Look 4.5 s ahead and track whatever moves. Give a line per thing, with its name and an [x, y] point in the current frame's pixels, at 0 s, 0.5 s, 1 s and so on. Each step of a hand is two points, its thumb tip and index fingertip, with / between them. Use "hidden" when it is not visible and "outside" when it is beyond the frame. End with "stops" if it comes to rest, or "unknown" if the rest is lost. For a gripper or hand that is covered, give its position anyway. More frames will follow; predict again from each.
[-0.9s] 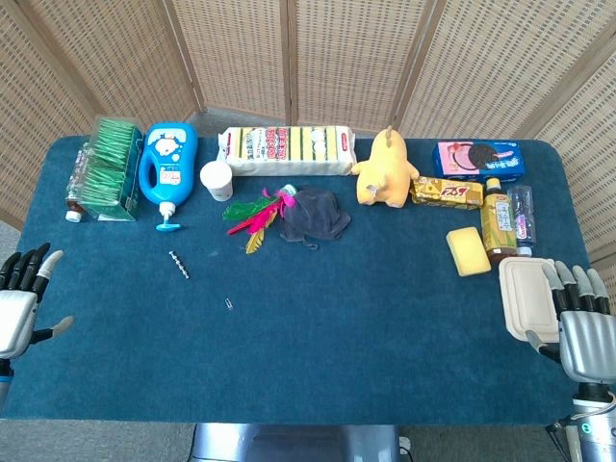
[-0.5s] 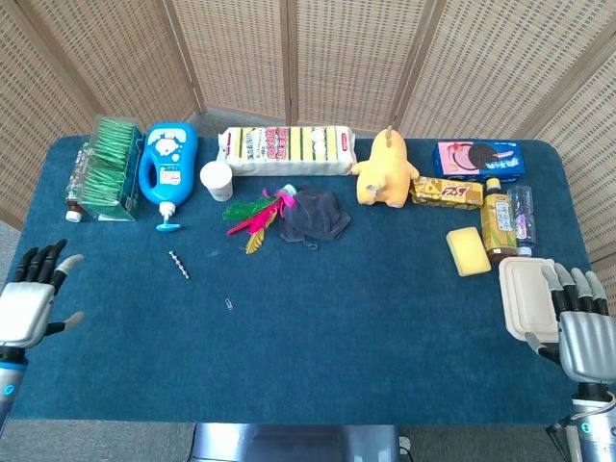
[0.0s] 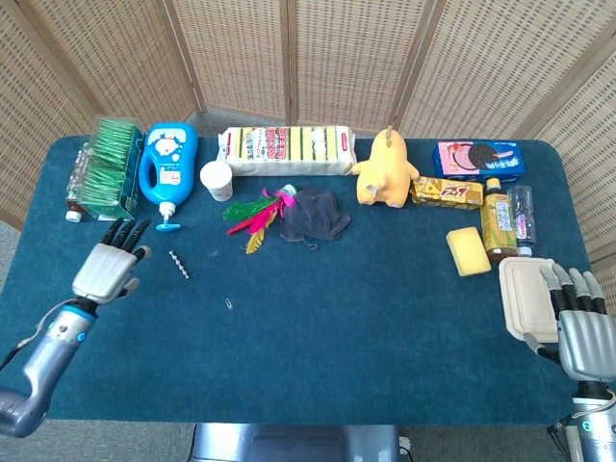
left robot hand: [138, 281]/[148, 251] [165, 276]/[177, 252] [180, 272]/[191, 257] [190, 272]/[201, 262] [192, 271]/[203, 261] [191, 270]/[203, 262] stops

